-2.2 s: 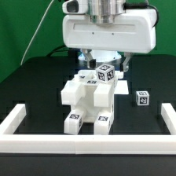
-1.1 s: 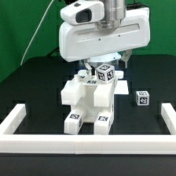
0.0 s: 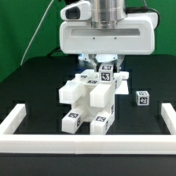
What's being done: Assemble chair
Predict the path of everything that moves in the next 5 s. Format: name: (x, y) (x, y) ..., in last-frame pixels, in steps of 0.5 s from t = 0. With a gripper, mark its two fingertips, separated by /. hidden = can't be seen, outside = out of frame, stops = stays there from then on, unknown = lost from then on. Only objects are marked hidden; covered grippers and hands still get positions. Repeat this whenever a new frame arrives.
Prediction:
white cube nut with markers: (106, 73) (104, 74) (104, 74) stops
gripper: (101, 72)/(113, 72) (101, 71)/(112, 73) (87, 72)/(115, 71) (86, 72)/(113, 67) (93, 73)/(112, 66) (94, 73)/(108, 67) (96, 71)/(106, 69) (95, 71)/(107, 69) (95, 70)/(109, 70) (83, 73)/(112, 69) (88, 74)/(117, 71)

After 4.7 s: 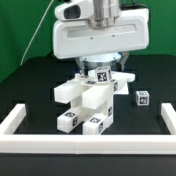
white cube nut with markers: (103, 75) (104, 75) (103, 75) (102, 75) (101, 76) (101, 76) (100, 76) (99, 76) (99, 76) (100, 77) (101, 77)
white partly assembled chair: (91, 100) (91, 100) (91, 99) (90, 99) (89, 99) (89, 99) (88, 99) (87, 99) (88, 99) (89, 99) (89, 100)
gripper: (87, 75)/(115, 71) (94, 73)/(112, 72) (97, 73)/(109, 73) (96, 72)/(107, 74) (93, 72)/(110, 75) (86, 74)/(115, 72) (84, 77)/(109, 73) (91, 76)/(103, 75) (92, 75)/(105, 76) (95, 75)/(105, 77) (86, 75)/(114, 77)

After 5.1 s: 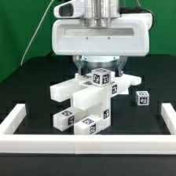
gripper: (86, 75)/(116, 76) (86, 76)/(115, 75) (91, 78)/(108, 76) (93, 77)/(106, 77) (95, 76)/(107, 78) (97, 76)/(110, 79) (93, 77)/(123, 77) (87, 79)/(116, 76) (94, 78)/(110, 77) (96, 77)/(109, 78) (99, 77)/(109, 79)

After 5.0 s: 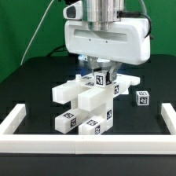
white cube nut with markers: (103, 79) (105, 79) (105, 79) (105, 79) (105, 79) (105, 79) (106, 79) (106, 79) stops
gripper: (99, 77)/(109, 79) (103, 77)/(109, 80) (93, 76)/(120, 79) (92, 79)/(121, 79) (98, 79)/(115, 79) (101, 78)/(113, 79) (103, 78)/(112, 80) (103, 78)/(113, 81) (92, 80)/(121, 80) (93, 81)/(122, 79) (101, 80)/(114, 80)

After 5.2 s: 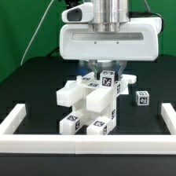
white cube nut with markers: (107, 79) (107, 79) (107, 79) (108, 79) (108, 80) (108, 80) (108, 80) (105, 79) (106, 79) (106, 79) (97, 80)
white partly assembled chair: (93, 102) (93, 102) (93, 102) (93, 102) (93, 102) (94, 102) (94, 102) (94, 101) (96, 101) (95, 100) (90, 100)
gripper: (101, 80)/(114, 80) (102, 79)/(113, 81) (96, 79)/(120, 82) (92, 79)/(122, 78) (94, 81)/(119, 77) (101, 80)/(114, 79) (101, 79)/(114, 79) (101, 79)/(113, 80) (103, 78)/(113, 80) (103, 78)/(113, 80) (93, 79)/(103, 81)

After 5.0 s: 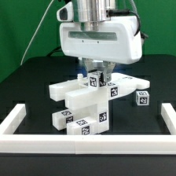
white cube nut with markers: (97, 80) (96, 80) (95, 80) (93, 81) (92, 81) (90, 82) stops
gripper: (93, 79)/(103, 81) (91, 79)/(100, 81) (95, 79)/(103, 81) (93, 79)/(97, 82) (92, 78)/(98, 83) (91, 77)/(100, 84) (108, 60)/(118, 64) (112, 59)/(124, 63) (131, 48)/(146, 51) (134, 51)/(148, 55) (143, 62)/(154, 69)

